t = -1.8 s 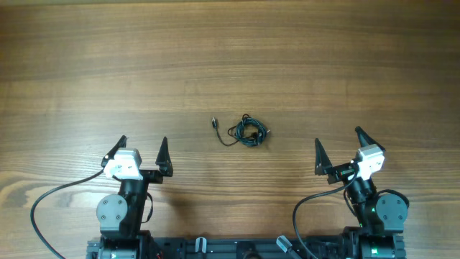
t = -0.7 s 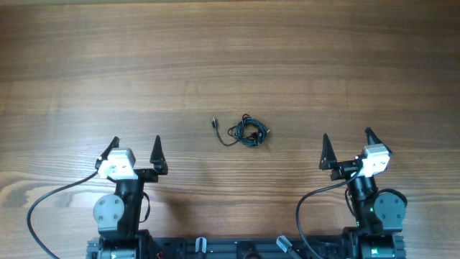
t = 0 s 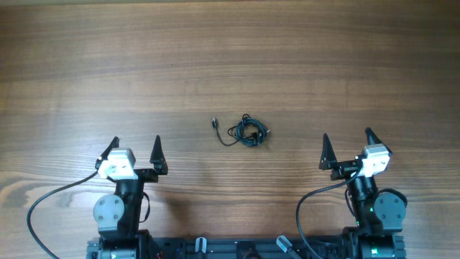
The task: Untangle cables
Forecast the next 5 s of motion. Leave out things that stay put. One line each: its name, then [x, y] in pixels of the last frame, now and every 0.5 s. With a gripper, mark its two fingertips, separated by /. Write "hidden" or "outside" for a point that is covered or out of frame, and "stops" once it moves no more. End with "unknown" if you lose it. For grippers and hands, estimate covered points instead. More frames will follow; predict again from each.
black tangled cable bundle: [247, 132] [247, 132] [247, 132] [247, 132] [247, 132] [247, 132] [247, 132] [247, 132] [247, 132] [242, 131] [234, 130]
robot's left gripper: [118, 138]/[156, 136] [118, 138]/[156, 136] [118, 138]/[156, 136] [118, 138]/[156, 136] [120, 137]/[157, 136] [118, 134]/[156, 134] [132, 118]/[167, 119] [217, 105]/[244, 115] [237, 118]/[249, 124] [232, 119]/[232, 119] [193, 121]/[223, 108]

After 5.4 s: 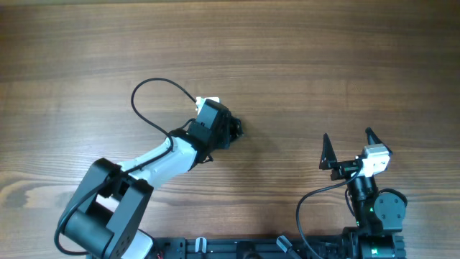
black tangled cable bundle: [229, 129] [213, 95] [210, 97] [236, 105] [233, 110] [231, 114] [248, 117] [246, 115] [233, 109] [242, 110] [248, 113]
robot's left gripper: [210, 131]/[226, 131] [200, 95]/[201, 95] [198, 101]/[198, 101] [223, 105]/[223, 105] [220, 110]/[221, 110] [219, 113]/[220, 113] [239, 122]/[239, 123] [215, 102]/[216, 103] [222, 113]/[222, 113] [230, 112]/[230, 112] [239, 119]/[239, 119]
robot's right gripper: [326, 134]/[366, 129] [327, 134]/[368, 128] [323, 133]/[324, 139] [238, 128]/[239, 135] [236, 120]/[241, 126] [239, 123]/[240, 124] [244, 117]/[244, 117] [241, 109]/[248, 124] [252, 128]/[253, 126] [249, 128]/[251, 130] [260, 120]/[260, 120]

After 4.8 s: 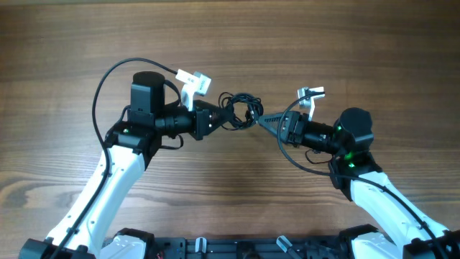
black tangled cable bundle: [242, 111] [256, 114] [256, 116] [259, 123] [262, 115] [257, 131] [260, 125] [264, 113] [265, 119] [267, 132] [268, 137]
robot's left gripper: [231, 114]/[231, 114] [254, 124]/[254, 124] [250, 121]/[250, 121] [254, 133]/[254, 134] [257, 131]/[257, 133] [239, 102]/[247, 126] [238, 120]/[243, 132] [243, 108]/[263, 121] [241, 99]/[242, 99] [262, 132]/[262, 133] [266, 130]/[267, 131]
robot's right gripper: [259, 119]/[260, 121] [259, 117]/[259, 117] [265, 104]/[270, 114] [279, 130]/[280, 122] [264, 123]/[264, 123] [262, 136]/[262, 134] [262, 135]/[262, 134] [263, 118]/[263, 119] [265, 111]/[271, 116] [276, 132]/[277, 123] [275, 133]/[275, 130]

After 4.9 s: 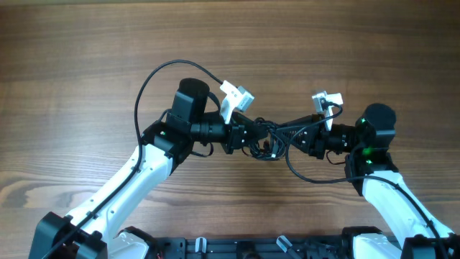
black tangled cable bundle: [268, 141] [267, 128] [266, 114] [268, 113] [270, 112] [271, 112] [270, 112] [269, 113] [268, 116] [254, 106] [259, 99]
robot's left gripper: [266, 132]/[266, 132] [237, 107]/[255, 114] [250, 114]/[250, 114] [230, 120]/[232, 119] [249, 114]/[258, 106] [247, 128]/[254, 121] [249, 136]/[256, 132] [223, 121]/[240, 110] [255, 124]/[262, 122] [239, 107]/[239, 107] [249, 105]/[249, 105]
robot's right gripper: [277, 132]/[277, 129] [275, 112]/[275, 112] [278, 111]/[278, 111] [282, 108]/[283, 108] [284, 106]/[285, 107] [284, 107]/[284, 107] [283, 107]/[283, 107] [282, 107]/[283, 107] [280, 110]/[280, 110] [276, 115]/[280, 115] [267, 118]/[267, 118]

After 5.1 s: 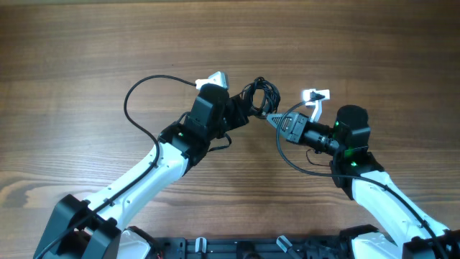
black tangled cable bundle: [262, 98] [276, 104] [273, 103] [270, 101] [271, 101] [286, 108] [274, 122] [272, 127] [275, 117] stops
robot's left gripper: [248, 104]/[248, 104] [263, 112]/[263, 112] [275, 114]/[275, 114] [258, 105]/[258, 105] [262, 108]/[262, 108] [284, 129]/[284, 129] [250, 113]/[250, 113] [259, 136]/[259, 136] [243, 121]/[260, 120] [257, 117]/[268, 111] [260, 118]/[266, 109]
robot's right gripper: [268, 117]/[268, 117] [272, 111]/[272, 111] [278, 109]/[280, 110] [273, 118]/[278, 118] [276, 117]/[276, 117] [280, 107]/[280, 107] [281, 116]/[291, 110] [280, 131]/[281, 125] [285, 116]/[285, 116] [279, 121]/[279, 121] [282, 117]/[283, 118]

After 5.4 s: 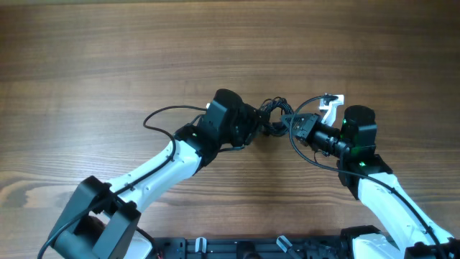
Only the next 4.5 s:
black tangled cable bundle: [277, 117] [262, 111] [258, 107] [259, 107] [261, 112] [271, 111] [277, 109] [281, 109] [282, 111] [282, 113]
robot's left gripper: [262, 124]/[268, 116] [253, 112]/[253, 112] [253, 110]/[253, 110] [252, 112]/[252, 112] [256, 115]/[256, 115] [263, 110]/[263, 110] [271, 107]/[271, 107] [261, 104]/[265, 100] [266, 120]/[271, 116] [260, 109]/[263, 107]
robot's right gripper: [282, 117]/[283, 118] [282, 119]/[286, 121] [285, 117]/[289, 114] [272, 118]/[277, 114] [280, 113]/[285, 113] [282, 117]/[286, 117] [283, 116]/[285, 118] [287, 113]/[287, 113] [289, 112]/[289, 112] [285, 117]/[286, 117]

